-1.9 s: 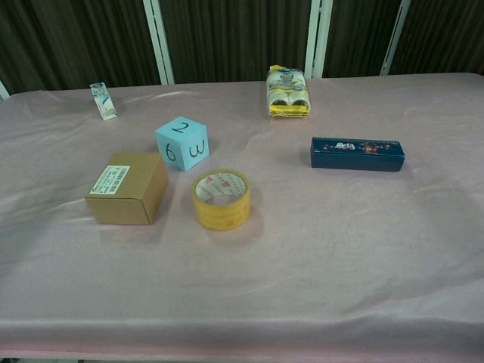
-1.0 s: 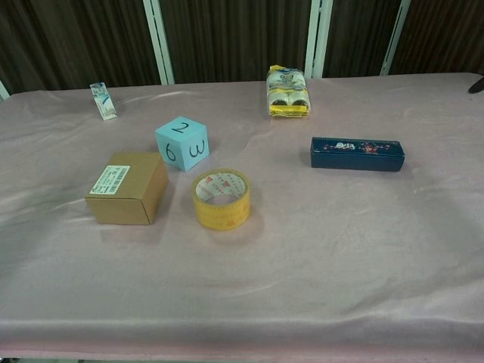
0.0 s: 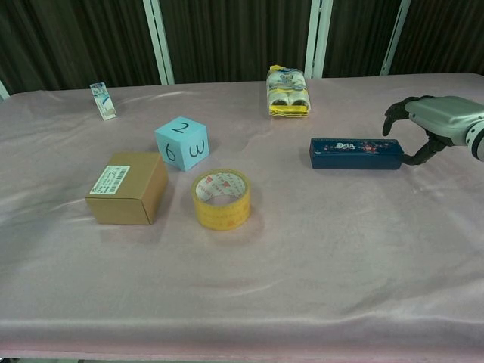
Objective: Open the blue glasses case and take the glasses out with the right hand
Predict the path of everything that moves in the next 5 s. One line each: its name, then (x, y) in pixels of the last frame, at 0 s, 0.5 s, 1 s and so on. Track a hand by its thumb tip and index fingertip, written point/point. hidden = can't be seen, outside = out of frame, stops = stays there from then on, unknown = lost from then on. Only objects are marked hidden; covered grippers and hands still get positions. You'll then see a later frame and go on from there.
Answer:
blue glasses case: (356, 154) (359, 154) (360, 153) (358, 147) (357, 146) (357, 147) (357, 147) (357, 147) (346, 149) (327, 160) (333, 182)
right robot hand: (398, 157)/(384, 135) (399, 149)/(389, 142) (401, 142)/(392, 132) (407, 132)/(394, 95) (398, 118)/(385, 73) (387, 124)/(368, 97) (369, 145)/(347, 129) (350, 160)/(330, 146) (338, 169)/(320, 155) (347, 191)/(325, 175) (400, 214)/(370, 196)

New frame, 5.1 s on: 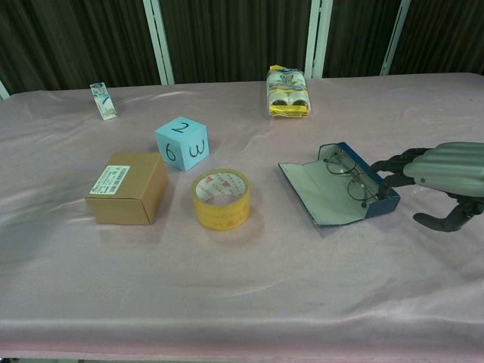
blue glasses case: (340, 186) (375, 197) (393, 187) (396, 187) (396, 187) (396, 187) (397, 187) (398, 188) (398, 188) (390, 184) (391, 166)
wire-frame glasses: (352, 176) (371, 180) (371, 175) (374, 175) (375, 175) (375, 175) (375, 175) (376, 175) (376, 175) (372, 169) (374, 151)
right robot hand: (414, 216)/(382, 199) (455, 205)/(424, 192) (423, 178)/(402, 168) (439, 163)/(412, 145) (393, 159)/(374, 145) (378, 164)/(366, 156) (376, 165)/(368, 159) (375, 165)/(368, 160) (376, 164)/(369, 160) (372, 157)/(366, 151) (375, 138)/(369, 131)

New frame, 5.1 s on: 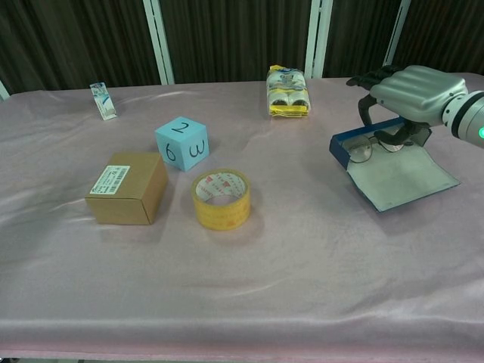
blue glasses case: (391, 163) (390, 169) (387, 167) (400, 159) (420, 151) (423, 150) stops
wire-frame glasses: (374, 147) (380, 156) (399, 196) (407, 206) stops
right robot hand: (375, 134)/(369, 127) (377, 138)/(371, 131) (377, 136)/(371, 128) (394, 141)/(381, 118) (419, 151)/(394, 105) (427, 161)/(398, 120) (437, 180)/(418, 162) (423, 197)/(412, 187) (414, 197)/(406, 191) (408, 200)/(405, 197) (405, 200)/(404, 197)

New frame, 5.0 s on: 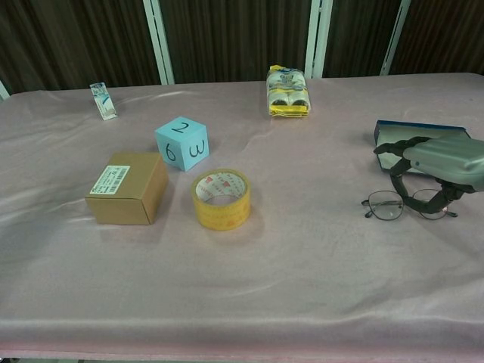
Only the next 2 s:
wire-frame glasses: (409, 205) (365, 186) (304, 172) (287, 175) (287, 175)
right robot hand: (405, 200)/(404, 197) (363, 182)/(365, 180) (301, 168)/(299, 163) (285, 166)/(269, 146) (407, 132)/(389, 96)

